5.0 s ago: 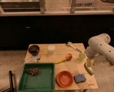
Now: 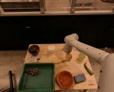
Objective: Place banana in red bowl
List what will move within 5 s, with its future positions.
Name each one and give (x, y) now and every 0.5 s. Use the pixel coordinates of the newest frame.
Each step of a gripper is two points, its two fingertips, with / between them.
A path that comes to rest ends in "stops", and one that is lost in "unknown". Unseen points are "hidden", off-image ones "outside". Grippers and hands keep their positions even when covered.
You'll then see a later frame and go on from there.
yellow banana: (61, 61) (61, 61) (61, 61) (61, 61) (60, 61) (60, 60) (60, 60) (60, 60) stops
robot's right gripper: (67, 59)/(61, 50) (66, 60)/(61, 51) (66, 61)/(60, 52) (65, 61)/(60, 53) (65, 61)/(60, 53) (64, 61)/(59, 53) (64, 61)/(59, 53) (63, 61)/(58, 53) (63, 61)/(58, 53) (63, 61)/(58, 53) (61, 59)/(59, 55)

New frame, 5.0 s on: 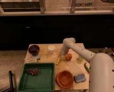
yellow banana: (59, 60) (60, 61) (61, 62) (62, 63) (62, 64) (63, 65) (64, 65) (65, 66) (66, 67) (67, 68) (68, 69)
robot's right gripper: (61, 59)/(59, 55) (60, 57)/(60, 57) (60, 56)/(59, 56) (61, 55)/(61, 54) (63, 55)/(61, 53) (65, 55)/(63, 53) (66, 55)/(65, 54) (67, 56)/(66, 56) (68, 59)/(67, 58) (69, 62)/(68, 61) (70, 65)/(69, 64)

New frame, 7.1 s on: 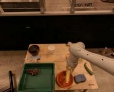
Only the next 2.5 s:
yellow banana: (68, 76) (67, 77) (67, 77) (66, 78) stops
robot's right gripper: (69, 71)/(68, 71) (68, 72)/(67, 71) (68, 72)/(67, 72) (69, 74)/(63, 71) (71, 75)/(58, 70) (72, 76)/(59, 70)

